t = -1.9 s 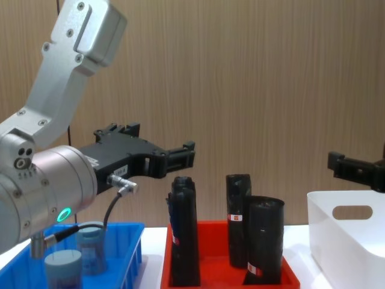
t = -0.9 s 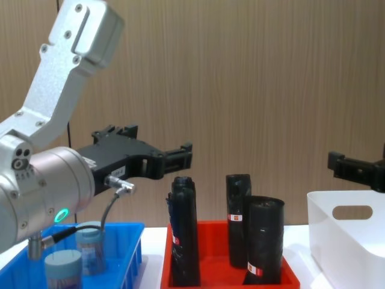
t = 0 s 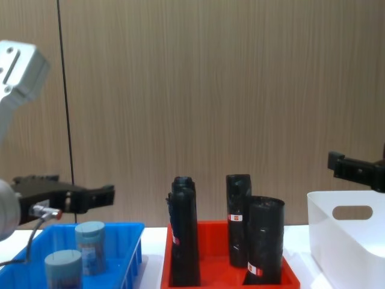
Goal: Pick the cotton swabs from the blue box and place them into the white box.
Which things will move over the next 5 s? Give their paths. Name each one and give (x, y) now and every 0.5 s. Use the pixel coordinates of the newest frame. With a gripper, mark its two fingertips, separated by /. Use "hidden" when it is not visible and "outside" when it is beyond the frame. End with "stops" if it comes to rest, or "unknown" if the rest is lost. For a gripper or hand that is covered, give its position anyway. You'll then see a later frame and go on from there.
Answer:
cotton swab jar with blue lid: (64, 274) (64, 274) (64, 274) (64, 274) (64, 274) (64, 273) (65, 273) (76, 239) (91, 205) (118, 169) (140, 163)
left gripper: (111, 194)/(55, 183) (87, 221)/(30, 215) (78, 241)/(27, 236) (86, 249)/(39, 244) (90, 255)/(48, 251) (86, 260)/(52, 257) (82, 266)/(56, 262) (92, 230)/(64, 227) (105, 195)/(75, 191) (131, 161)/(100, 156) (151, 153)/(123, 149)

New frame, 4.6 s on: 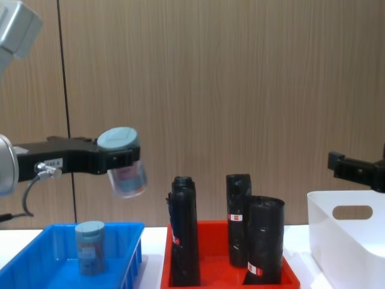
cotton swab jar with blue lid: (123, 162) (145, 163) (166, 165) (183, 167) (182, 169) stops
left gripper: (136, 154)/(105, 149) (154, 153)/(127, 149) (172, 152)/(149, 148) (187, 151)/(166, 149) (186, 153)/(165, 151) stops
right gripper: (331, 161)/(384, 151) (331, 161)/(384, 151) (331, 161)/(384, 151) (330, 161)/(383, 151) (322, 163)/(374, 152) (305, 167)/(353, 154) (275, 176)/(314, 159) (251, 184)/(286, 165) (231, 193)/(265, 171) (211, 202)/(244, 177) (194, 207)/(228, 179)

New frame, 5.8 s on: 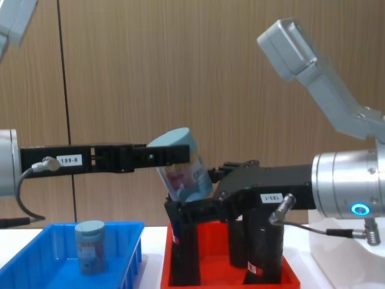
cotton swab jar with blue lid: (182, 170) (182, 170) (180, 170) (174, 172) (196, 163) (217, 155) (268, 160) (318, 164) (368, 169) hidden hidden
right gripper: (169, 210)/(208, 177) (163, 208)/(200, 174) (159, 206)/(191, 173) (161, 205)/(180, 182) (184, 193)/(202, 173) (207, 182)/(224, 164) (256, 183)/(276, 168) (306, 184)/(328, 171) (355, 185)/(380, 175) (358, 196)/(382, 186) (361, 206)/(384, 197)

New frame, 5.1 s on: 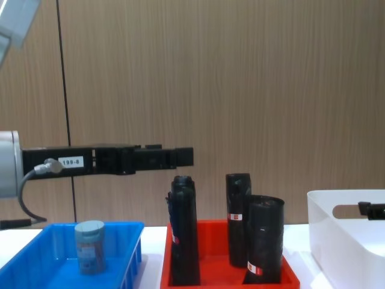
left gripper: (190, 157)/(158, 152) (196, 168)/(157, 158) (199, 173)/(154, 158) (197, 169)/(148, 152) (193, 159)/(140, 139) (192, 154)/(136, 134) stops
right gripper: (362, 208)/(384, 199) (347, 200)/(384, 186) (336, 186)/(384, 172) (332, 167)/(384, 156) (331, 161)/(384, 151) (331, 161)/(384, 151) (329, 167)/(383, 156) (316, 191)/(366, 179) (296, 207)/(342, 194) (274, 219)/(317, 206) (252, 231)/(292, 218)

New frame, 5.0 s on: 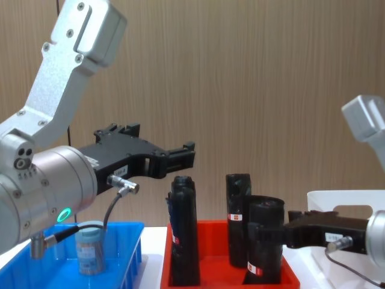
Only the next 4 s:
black garbage bag roll: (264, 242) (267, 241) (267, 238) (268, 217) (282, 178) (313, 143) (333, 167) (353, 191) (369, 210)
right gripper: (252, 231)/(292, 218) (249, 230)/(278, 220) (248, 227)/(272, 218) (252, 199)/(276, 192) (270, 154)/(292, 149) (301, 120)/(323, 117) (318, 138)/(342, 135) (335, 156)/(362, 152) (349, 170)/(377, 167)

